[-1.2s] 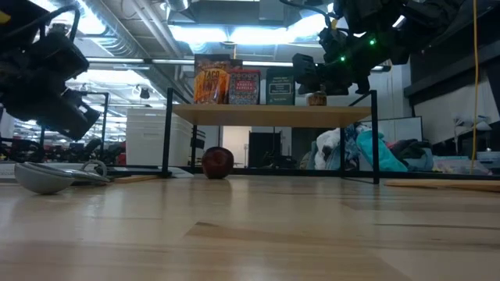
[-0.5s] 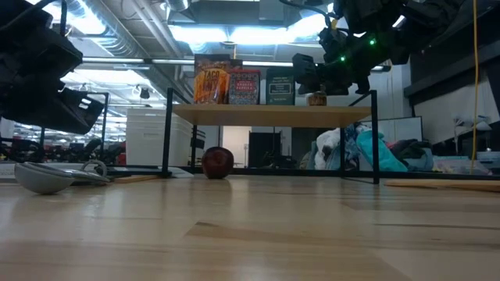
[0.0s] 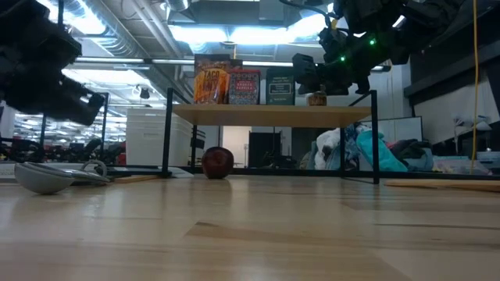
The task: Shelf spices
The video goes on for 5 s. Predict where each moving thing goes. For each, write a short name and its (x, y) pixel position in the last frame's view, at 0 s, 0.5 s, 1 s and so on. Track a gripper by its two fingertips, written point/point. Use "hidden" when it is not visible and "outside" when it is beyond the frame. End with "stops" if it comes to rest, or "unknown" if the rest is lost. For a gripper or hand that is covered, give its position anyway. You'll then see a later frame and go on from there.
robot's left gripper: (86, 118)/(86, 118) (93, 53)/(92, 53) (91, 36)/(91, 36) stops
robot's right gripper: (301, 92)/(314, 94) (301, 92)/(314, 94) (301, 92)/(314, 94) (299, 92)/(312, 94) (299, 92)/(312, 94) (300, 92)/(315, 93) (298, 79)/(327, 84) (316, 48)/(342, 50) (353, 24)/(373, 35) (383, 24)/(384, 46) (385, 42)/(396, 62)

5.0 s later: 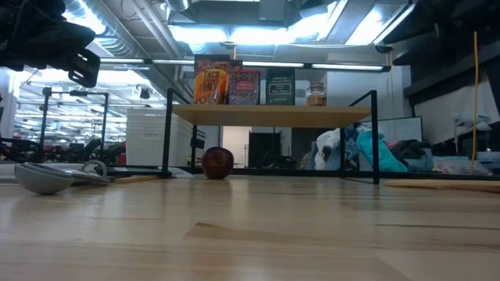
robot's right gripper: (387, 41)/(397, 62) (408, 35)/(406, 62) (421, 24)/(405, 54) outside/(408, 25) outside/(402, 35) (443, 6)/(402, 44) (439, 36)/(401, 70) (419, 42)/(394, 73) stops

